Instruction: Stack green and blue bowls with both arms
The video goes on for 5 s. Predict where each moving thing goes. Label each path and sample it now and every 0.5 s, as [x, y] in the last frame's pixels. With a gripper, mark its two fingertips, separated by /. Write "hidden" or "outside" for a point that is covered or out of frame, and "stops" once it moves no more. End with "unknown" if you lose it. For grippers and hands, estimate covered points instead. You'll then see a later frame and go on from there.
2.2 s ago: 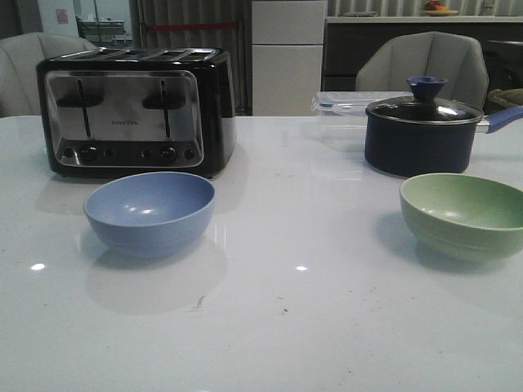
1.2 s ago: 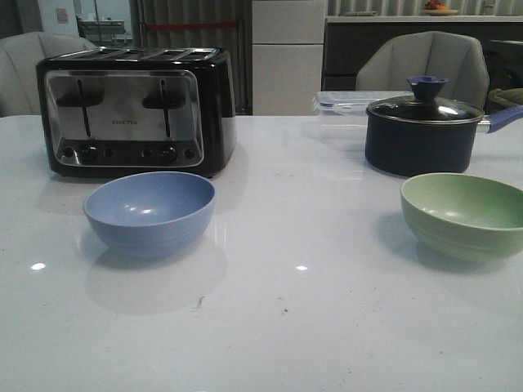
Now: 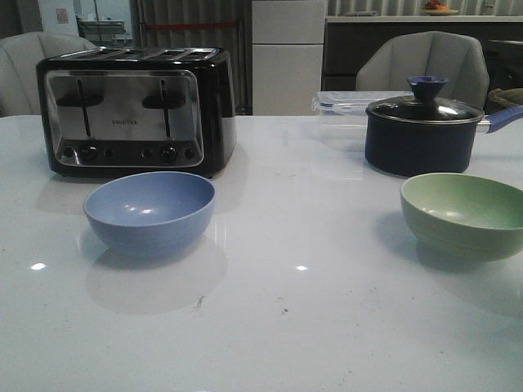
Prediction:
green bowl: [467, 217] [467, 217] [467, 217] [452, 207] [366, 195] [274, 253] stops
blue bowl: [150, 214] [150, 214] [150, 214] [150, 214] [150, 214] [150, 214] [150, 214] [150, 214] [150, 214] [146, 208] [141, 154]
robot's left gripper: outside outside outside outside outside outside outside outside [34, 184]/[90, 187] [82, 216]/[108, 217] [84, 150]/[96, 150]
robot's right gripper: outside outside [516, 205]/outside outside [392, 181]/[409, 182] [316, 242]/[335, 240] [319, 153]/[355, 148] [431, 112]/[473, 104] [493, 109]/outside stops

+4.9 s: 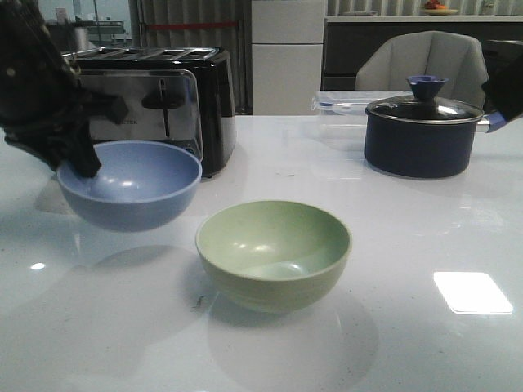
blue bowl: [129, 185] [200, 150] [273, 222] [274, 233] stops
robot's left gripper: [82, 179]/[93, 179] [181, 98]/[192, 98] [218, 203]/[229, 205] [194, 162]/[228, 169] [1, 20]/[39, 32] outside outside outside outside outside outside
robot's right gripper: [493, 109]/outside [493, 109]/outside [493, 109]/outside [493, 109]/outside [501, 112]/outside outside outside stops

